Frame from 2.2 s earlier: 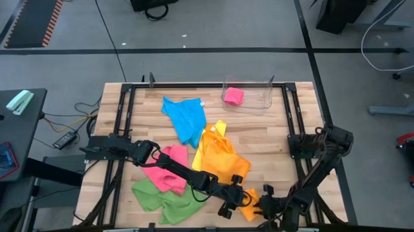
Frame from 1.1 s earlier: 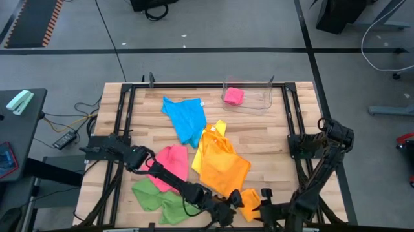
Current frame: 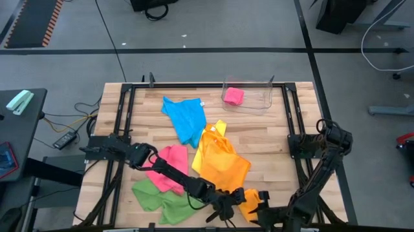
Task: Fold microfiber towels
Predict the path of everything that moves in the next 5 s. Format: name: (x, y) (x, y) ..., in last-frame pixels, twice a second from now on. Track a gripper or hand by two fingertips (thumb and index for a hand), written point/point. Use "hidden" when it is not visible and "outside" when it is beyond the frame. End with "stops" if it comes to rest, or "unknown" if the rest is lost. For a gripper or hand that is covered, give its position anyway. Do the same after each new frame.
folded orange towel: (250, 204) (250, 204) (248, 202) (249, 203) (250, 192) (250, 190) (249, 190) (248, 192) stops
robot's left gripper: (245, 198)/(238, 201) (241, 198)/(241, 198) (238, 200)/(238, 201) (238, 200)/(237, 201) (240, 193)/(240, 194) (240, 191)/(239, 192) (238, 193)/(238, 195) (237, 195)/(237, 197) (236, 195)/(236, 197) (236, 195)/(235, 197) (239, 197)/(237, 203)
robot's right gripper: (250, 221)/(249, 214) (248, 222)/(246, 214) (245, 222)/(244, 212) (243, 219)/(242, 205) (247, 214)/(247, 202) (246, 200)/(247, 188) (247, 197)/(248, 186) (247, 199)/(247, 188) (246, 203)/(246, 186) (245, 199)/(245, 187) (249, 200)/(249, 198)

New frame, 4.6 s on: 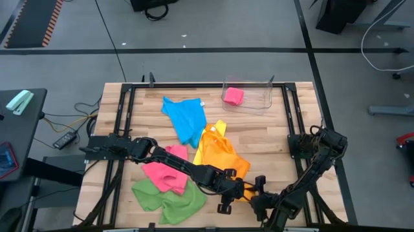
folded orange towel: (245, 193) (247, 195) (249, 197) (249, 194) (248, 174) (246, 142) (245, 108) (242, 83) (241, 81) (242, 82) (245, 85)
human hand: outside outside outside outside outside outside outside (229, 227)/(231, 219) (231, 221)/(232, 210) (231, 222)/(233, 212) (232, 227)/(233, 217)
robot's left gripper: (236, 195)/(235, 197) (239, 196)/(237, 204) (248, 184)/(246, 200) (248, 188)/(245, 200) (247, 185)/(247, 187) (240, 150)/(241, 153) (240, 105)/(240, 108) (239, 80)/(238, 82) (236, 77)/(236, 79) (238, 77)/(238, 79) (240, 83)/(240, 85)
robot's right gripper: (245, 198)/(245, 189) (252, 199)/(251, 198) (251, 197)/(251, 195) (250, 195)/(250, 193) (254, 192)/(253, 183) (261, 181)/(263, 169) (253, 169)/(257, 159) (251, 159)/(256, 149) (253, 149)/(258, 140) (258, 117)/(265, 109) (264, 114)/(270, 104)

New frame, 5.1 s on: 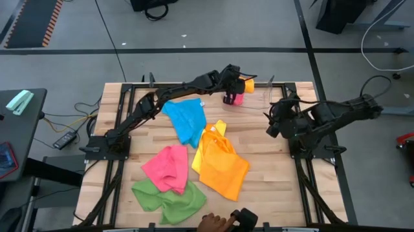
folded orange towel: (245, 85) (245, 87) (247, 87) (248, 89) (249, 97) (249, 106) (250, 114) (247, 116) (246, 118) (246, 114) (247, 104)
robot's left gripper: (240, 84)/(240, 86) (241, 84)/(240, 86) (241, 82)/(241, 84) (245, 87)/(244, 89) (245, 93)/(245, 95) (247, 103)/(247, 105) (247, 111)/(246, 113) (244, 113)/(243, 115) (242, 116)/(241, 120) (232, 117)/(231, 124) (229, 131)/(228, 134)
robot's right gripper: (264, 114)/(270, 104) (264, 114)/(270, 105) (263, 115)/(269, 105) (264, 113)/(270, 103) (254, 112)/(259, 98) (249, 113)/(255, 97) (247, 118)/(251, 103) (247, 120)/(249, 109) (248, 118)/(248, 117) (250, 114)/(250, 113) (252, 105)/(252, 104)

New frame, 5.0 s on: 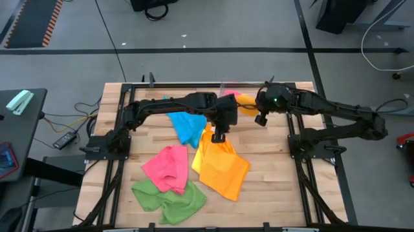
folded orange towel: (247, 104) (240, 105) (234, 98) stops
robot's left gripper: (229, 131)/(228, 134) (227, 144)/(227, 145) (224, 143)/(224, 144) (213, 137)/(213, 138) (201, 131)/(201, 131) (191, 125)/(191, 125) (177, 120)/(177, 120) (167, 120)/(167, 121) (158, 117)/(158, 118) (161, 119)/(161, 121) (157, 115)/(157, 116)
robot's right gripper: (252, 105)/(252, 104) (243, 104)/(244, 103) (237, 97)/(237, 96) (233, 92)/(234, 92) (233, 96)/(233, 95) (233, 99)/(236, 97) (233, 100)/(238, 96) (232, 91)/(237, 86) (223, 95)/(225, 89) (214, 120)/(213, 112) (221, 138)/(219, 130)

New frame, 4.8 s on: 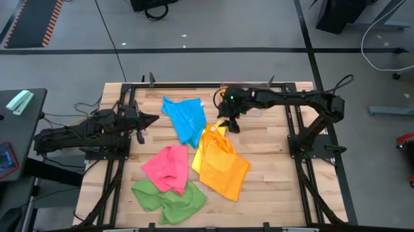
orange towel: (224, 170) (224, 170) (224, 170) (223, 171) (224, 171) (225, 171) (226, 170) (229, 163) (232, 156) (242, 124) (246, 110)
robot's left gripper: (160, 117)/(160, 117) (159, 117)/(159, 118) (167, 118)/(167, 119) (170, 119)/(170, 119) (170, 118)/(170, 119) (170, 117)/(171, 118) (170, 117)/(171, 118) (172, 124)/(172, 125) (186, 124)/(186, 126) (196, 123)/(196, 125) (201, 124)/(201, 126)
robot's right gripper: (219, 128)/(217, 120) (232, 152)/(229, 144) (240, 163)/(239, 157) (247, 169)/(248, 164) (244, 171)/(246, 166) (248, 169)/(248, 167) (252, 163)/(252, 163) (255, 148)/(256, 148) (250, 130)/(250, 130) (253, 98)/(253, 97) (257, 84)/(258, 83)

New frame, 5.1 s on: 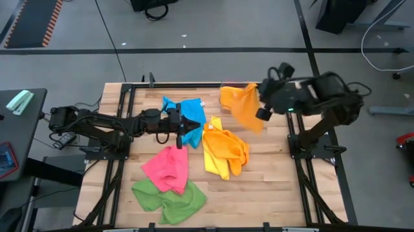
orange towel: (247, 107) (250, 121) (252, 134) (255, 148) (259, 155) (262, 159) (261, 159) (251, 153) stops
crumpled orange towel: (226, 148) (226, 148) (226, 148) (226, 149) (226, 149) (224, 150) (220, 147) (208, 136) stops
yellow towel: (215, 150) (215, 150) (215, 150) (215, 150) (215, 150) (215, 150) (212, 147) (198, 139) stops
blue towel: (186, 120) (186, 120) (186, 120) (186, 120) (186, 120) (186, 120) (184, 118) (179, 112) stops
robot's right gripper: (255, 86)/(255, 85) (254, 93)/(254, 92) (259, 147)/(259, 147) (282, 175)/(282, 175) (284, 181)/(286, 177) (246, 171)/(246, 166) (234, 161)/(234, 157) (206, 141)/(206, 137) (220, 136)/(220, 132) (224, 135)/(226, 127) (228, 135)/(229, 131)

